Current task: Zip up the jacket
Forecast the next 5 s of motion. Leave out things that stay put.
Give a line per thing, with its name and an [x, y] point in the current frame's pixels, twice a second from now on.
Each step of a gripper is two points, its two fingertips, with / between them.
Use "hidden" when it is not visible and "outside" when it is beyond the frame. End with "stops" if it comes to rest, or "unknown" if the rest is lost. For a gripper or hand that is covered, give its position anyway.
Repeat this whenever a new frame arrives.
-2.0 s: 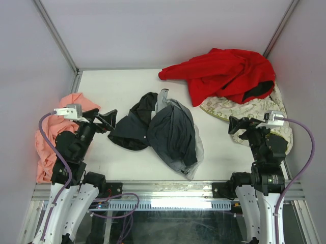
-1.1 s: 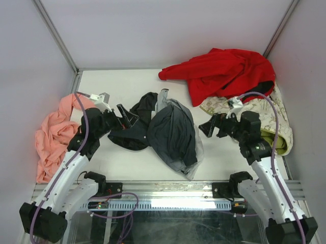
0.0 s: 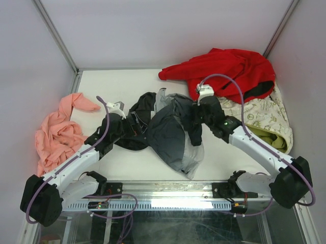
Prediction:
grey and black jacket: [163, 129] [164, 127] [166, 127] [167, 126] [167, 123] [166, 117] [166, 114] [169, 107] [170, 108] [168, 111] [168, 111]
robot's left gripper: [132, 129]/[147, 125] [131, 130]/[145, 126] [130, 130]/[144, 126] [132, 129]/[146, 125] [132, 131]/[146, 127] [131, 130]/[145, 126] [128, 119]/[144, 114] [130, 123]/[145, 118] [134, 134]/[144, 131] [132, 135]/[145, 131] [128, 127]/[143, 122]
robot's right gripper: [194, 113]/[194, 113] [195, 89]/[203, 88] [171, 122]/[185, 114] [159, 157]/[171, 145] [172, 146]/[173, 145] [197, 107]/[197, 107] [205, 99]/[205, 99] [204, 70]/[204, 70] [193, 45]/[197, 44] [192, 87]/[207, 85] [189, 134]/[203, 136]

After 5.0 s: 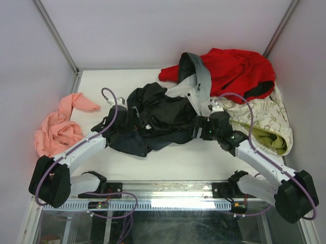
grey and black jacket: [168, 111] [167, 110] [166, 107] [176, 113] [175, 115] [170, 114] [159, 103] [161, 113] [162, 115] stops
robot's left gripper: [128, 127]/[144, 122] [126, 123]/[141, 118] [126, 122]/[140, 117] [123, 121]/[138, 114] [121, 115]/[134, 106] [128, 106]/[128, 106] [94, 70]/[95, 70] [139, 90]/[140, 89] [143, 101]/[152, 100] [153, 120]/[164, 120] [178, 127]/[190, 129]
robot's right gripper: [190, 131]/[204, 133] [186, 135]/[192, 138] [211, 114]/[211, 114] [238, 93]/[238, 93] [226, 104]/[226, 104] [224, 101]/[224, 101] [230, 68]/[230, 68] [185, 86]/[186, 86] [185, 95]/[195, 92] [202, 115]/[218, 113] [220, 113]/[234, 119]

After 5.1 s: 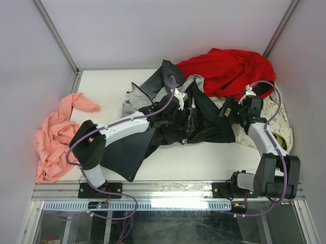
grey and black jacket: [163, 117] [162, 116] [156, 105] [150, 102] [150, 104] [148, 105] stops
robot's left gripper: [181, 126]/[193, 128] [166, 116]/[176, 116] [159, 102]/[168, 101] [160, 99]/[170, 96] [154, 98]/[166, 95] [160, 126]/[172, 125] [167, 137]/[174, 135] [166, 144]/[171, 143] [171, 143]/[171, 143] [171, 140]/[172, 140] [169, 137]/[171, 138]
robot's right gripper: [218, 112]/[232, 117] [207, 117]/[215, 119] [196, 112]/[196, 112] [161, 126]/[163, 125] [169, 126]/[176, 123] [176, 138]/[185, 136] [176, 144]/[184, 142] [176, 146]/[182, 145] [172, 148]/[180, 146] [169, 147]/[174, 144] [169, 144]/[169, 144]

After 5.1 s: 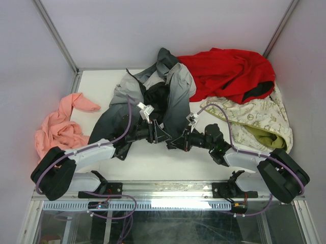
grey and black jacket: [146, 106] [145, 106] [145, 106] [145, 106] [146, 105] [147, 104] [151, 103] [154, 104] stops
robot's left gripper: [168, 136]/[171, 137] [165, 139]/[169, 139] [165, 142]/[166, 141] [162, 146]/[164, 145] [148, 142]/[157, 141] [121, 147]/[135, 142] [144, 146]/[157, 143] [159, 141]/[172, 139] [147, 146]/[159, 144] [145, 152]/[157, 150] [148, 152]/[157, 151]
robot's right gripper: [169, 143]/[169, 143] [168, 137]/[168, 137] [168, 139]/[168, 139] [169, 137]/[169, 137] [172, 132]/[172, 132] [173, 136]/[173, 136] [176, 136]/[176, 136] [181, 135]/[181, 135] stops

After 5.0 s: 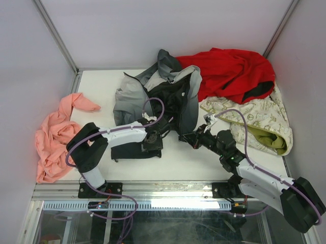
robot's left gripper: [148, 152]/[157, 151] [155, 150]/[155, 150] [159, 139]/[159, 139] [161, 127]/[161, 127] [160, 122]/[160, 122] [161, 122]/[161, 122] [161, 122]/[161, 123] [161, 123]/[161, 123] [160, 124]/[160, 124] stops
robot's right gripper: [182, 135]/[182, 135] [181, 136]/[181, 136] [181, 134]/[181, 134] [177, 132]/[177, 132] [171, 134]/[171, 134] [169, 133]/[169, 133] [168, 133]/[168, 133] [168, 131]/[168, 131] [168, 131]/[168, 131] [167, 132]/[167, 132] [167, 135]/[167, 135]

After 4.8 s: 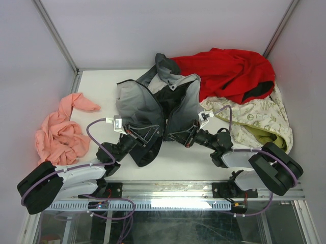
robot's right gripper: [167, 134]/[167, 134] [167, 134]/[167, 134] [167, 134]/[167, 134] [167, 133]/[167, 133] [167, 133]/[167, 133] [167, 133]/[167, 133] [167, 133]/[167, 133] [167, 132]/[167, 132] [167, 131]/[167, 131] [167, 128]/[167, 128] [167, 126]/[167, 126]

